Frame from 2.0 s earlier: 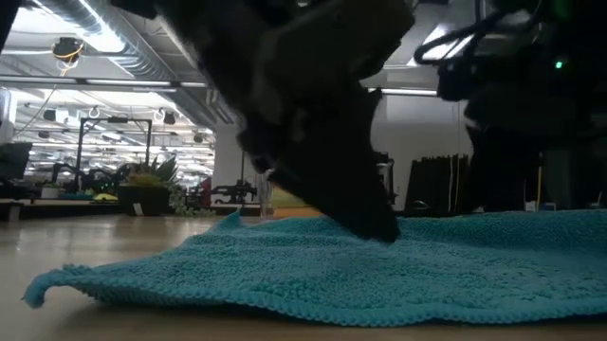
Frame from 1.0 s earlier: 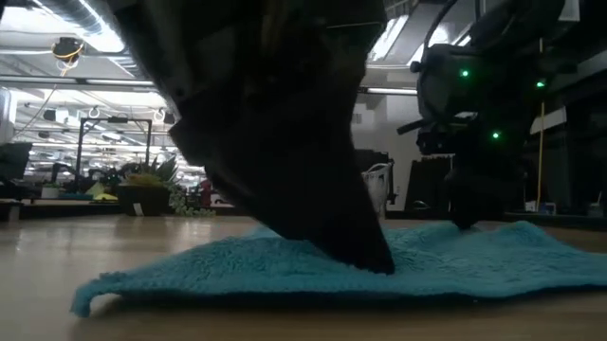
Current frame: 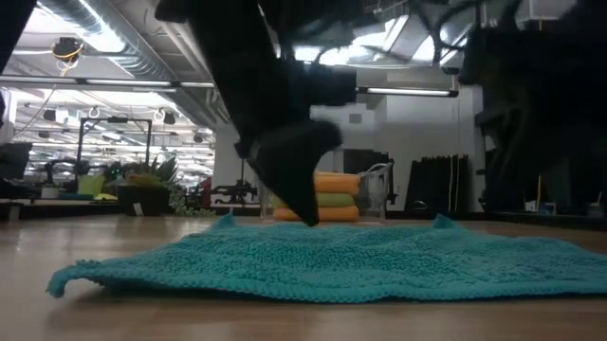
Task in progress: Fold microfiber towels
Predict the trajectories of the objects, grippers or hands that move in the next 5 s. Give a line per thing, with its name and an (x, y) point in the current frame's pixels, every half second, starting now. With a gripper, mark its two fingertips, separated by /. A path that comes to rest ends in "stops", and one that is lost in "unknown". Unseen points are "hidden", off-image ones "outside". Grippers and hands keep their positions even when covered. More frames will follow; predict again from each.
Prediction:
teal microfiber towel: (349, 255) (351, 254) (353, 254) (353, 254) (353, 254) (353, 254) (353, 254) (355, 255) (358, 227) (379, 173) (397, 212)
left gripper: (311, 226)/(317, 223) (293, 191)/(299, 188) (249, 153)/(259, 149) (182, 130)/(207, 130) (151, 200)/(207, 198) (118, 336)/(192, 275) (140, 327)/(195, 275) (176, 308)/(200, 279) (174, 189)/(190, 174) (223, 42)/(235, 36) (255, 136)/(264, 131)
right gripper: (487, 212)/(494, 210) (498, 203)/(518, 201) (506, 197)/(533, 195) outside outside outside outside outside outside (588, 33)/(596, 37) (551, 149)/(559, 153)

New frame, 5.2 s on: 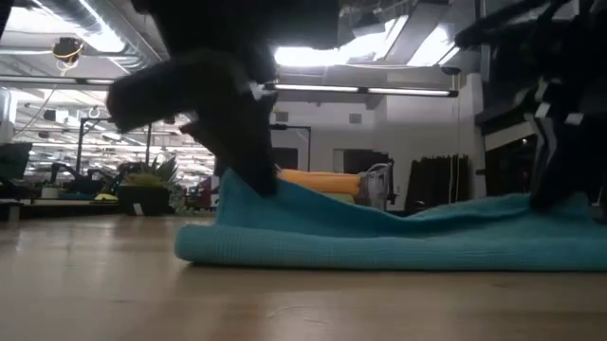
teal microfiber towel: (403, 237) (398, 240) (396, 242) (396, 242) (396, 242) (372, 248) (301, 258) (286, 256) (287, 254) (287, 254) (269, 258)
left gripper: (266, 197)/(273, 192) (273, 210)/(269, 207) (267, 200)/(239, 214) (267, 159)/(247, 154) (263, 117)/(264, 111) (257, 103)/(266, 96) (246, 108)/(257, 100) (243, 109)/(256, 100) (241, 106)/(254, 98) (238, 101)/(250, 94) (244, 102)/(255, 95)
right gripper: (533, 207)/(541, 210) (532, 221)/(540, 224) (490, 174)/(517, 180) (510, 192)/(536, 197) (416, 223)/(455, 229) (351, 238)/(388, 244) (296, 239)/(318, 245) (280, 220)/(293, 223) (288, 207)/(296, 211) (302, 203)/(309, 208) (283, 220)/(291, 225)

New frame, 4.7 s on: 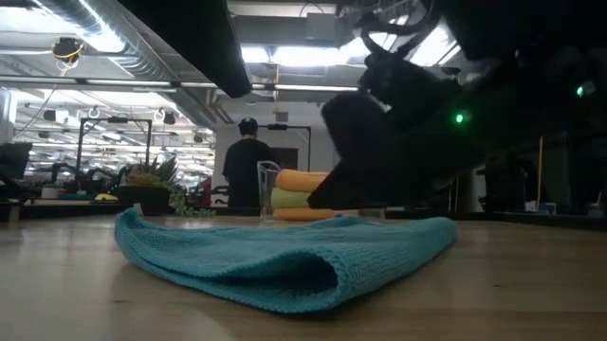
teal microfiber towel: (287, 254) (256, 261) (303, 262) (334, 260) (340, 260) (340, 260) (343, 261) (345, 261) (347, 260) (388, 238) (443, 204)
left gripper: (236, 99)/(249, 92) (249, 104)/(260, 98) (251, 106)/(262, 99) (252, 108)/(263, 101) (216, 159)/(256, 146) (170, 222)/(248, 203) (150, 320)/(237, 253) (184, 323)/(243, 263) (214, 307)/(238, 278) (259, 284)/(274, 265) (326, 211)/(340, 200)
right gripper: (308, 201)/(314, 207) (267, 233)/(275, 237) (238, 232)/(243, 239) (354, 146)/(361, 151) (408, 171)/(473, 184) (446, 223)/(585, 248) (452, 264)/(605, 314) (453, 271)/(593, 320) (480, 270)/(543, 306) (546, 197)/(570, 219) (605, 123)/(605, 134)

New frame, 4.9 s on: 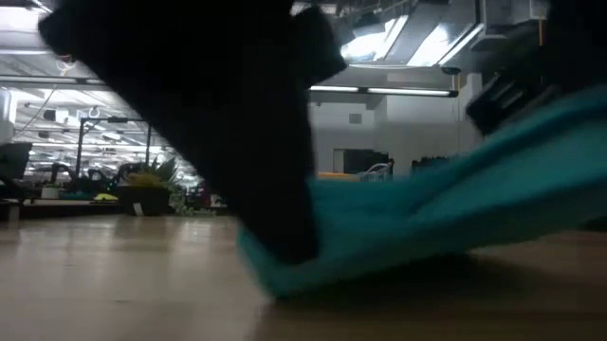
teal microfiber towel: (429, 216) (498, 156) (493, 194) (477, 218) (471, 232) (471, 240) (471, 246) (471, 251) stops
left gripper: (298, 263)/(311, 250) (441, 0)/(453, 0) (403, 0)/(414, 0) (368, 111)/(377, 104) (348, 174)/(356, 167) (346, 193)/(353, 186) (299, 181)/(308, 174) (221, 147)/(234, 141) (206, 95)/(222, 91) (193, 139)/(206, 131) (313, 100)/(332, 67)
right gripper: (605, 123)/(605, 134) outside outside (507, 137)/(517, 144) (493, 181)/(502, 186) (498, 197)/(507, 203) (503, 195)/(518, 203) (506, 182)/(531, 191) (515, 175)/(545, 174) outside outside

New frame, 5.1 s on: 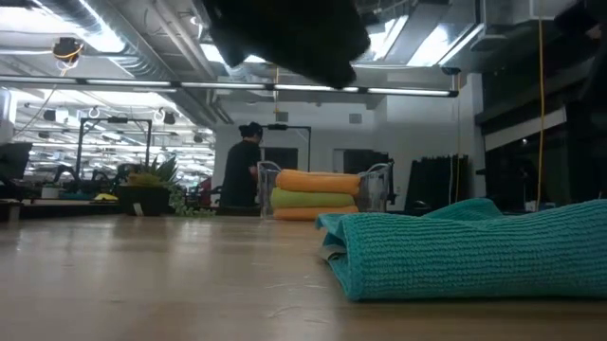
teal microfiber towel: (471, 251) (471, 251) (471, 254) (471, 254) (471, 254) (474, 254) (476, 250) (476, 244) (479, 161) (484, 152) (488, 148)
left gripper: (343, 87)/(364, 47) (391, 137)/(424, 92) (450, 278)/(436, 201) (432, 299)/(398, 232) (412, 316)/(389, 246) (403, 302)/(390, 260) (398, 285)/(394, 262) (395, 272)/(396, 254) (459, 81)/(452, 68) (531, 0)/(522, 0) (563, 0)/(549, 0)
right gripper: outside (580, 207)/(605, 213) (602, 224)/(605, 256) (605, 237)/(605, 303) (605, 237)/(605, 308) (605, 248)/(605, 302) (605, 250)/(605, 286) (605, 242)/(605, 265) outside outside outside

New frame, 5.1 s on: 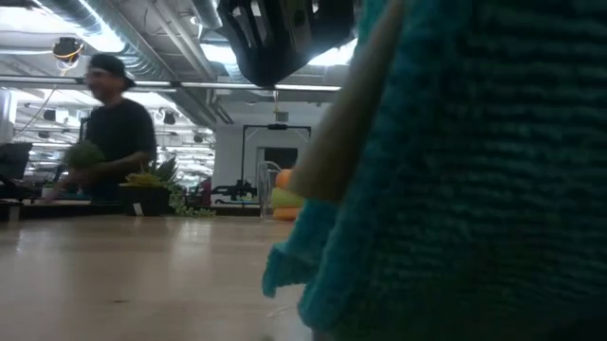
teal microfiber towel: (488, 147) (503, 170) (511, 178) (518, 186) (516, 221) (499, 259) (482, 277) (479, 269) (478, 276) (476, 294) (474, 313)
left gripper: (569, 0)/(555, 0) outside outside (550, 38)/(531, 43) (533, 119)/(508, 122) (466, 219)/(424, 225) (386, 283)/(331, 282) (318, 220)/(255, 201) (349, 208)/(264, 184) (455, 274)/(343, 248) (560, 339)/(422, 313)

